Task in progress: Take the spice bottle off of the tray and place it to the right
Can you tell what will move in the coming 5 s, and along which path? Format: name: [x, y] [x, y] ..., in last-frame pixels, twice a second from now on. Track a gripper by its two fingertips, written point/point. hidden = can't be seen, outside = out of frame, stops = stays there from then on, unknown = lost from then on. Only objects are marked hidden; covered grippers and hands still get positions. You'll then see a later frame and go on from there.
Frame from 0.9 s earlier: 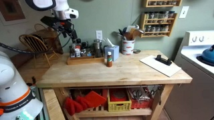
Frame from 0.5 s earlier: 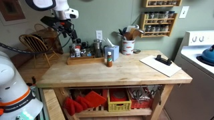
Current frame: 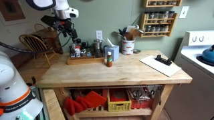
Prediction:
gripper: [74, 42]/[66, 38] [78, 34]/[70, 31] [84, 36]/[79, 33] [91, 39]/[86, 36] [95, 42]/[90, 39] [98, 43]/[92, 41] [100, 43]/[94, 42] [100, 45]/[94, 43] [100, 46]/[94, 44] [100, 47]/[95, 46] [101, 45]/[97, 44]

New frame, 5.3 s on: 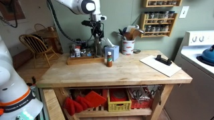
dark pepper grinder with steel top: [98, 45] [102, 41] [107, 36] [112, 38] [118, 43] [122, 48] [123, 52] [125, 55] stops
gripper: [100, 42]/[96, 40] [101, 37]/[97, 35] [107, 31]/[104, 29] [112, 31]/[111, 29] [118, 38]/[118, 36] [123, 44]/[124, 41] [125, 49]/[126, 46] [125, 53]/[126, 50] [125, 54]/[126, 51] [125, 52]/[125, 47] [125, 47]/[123, 43]

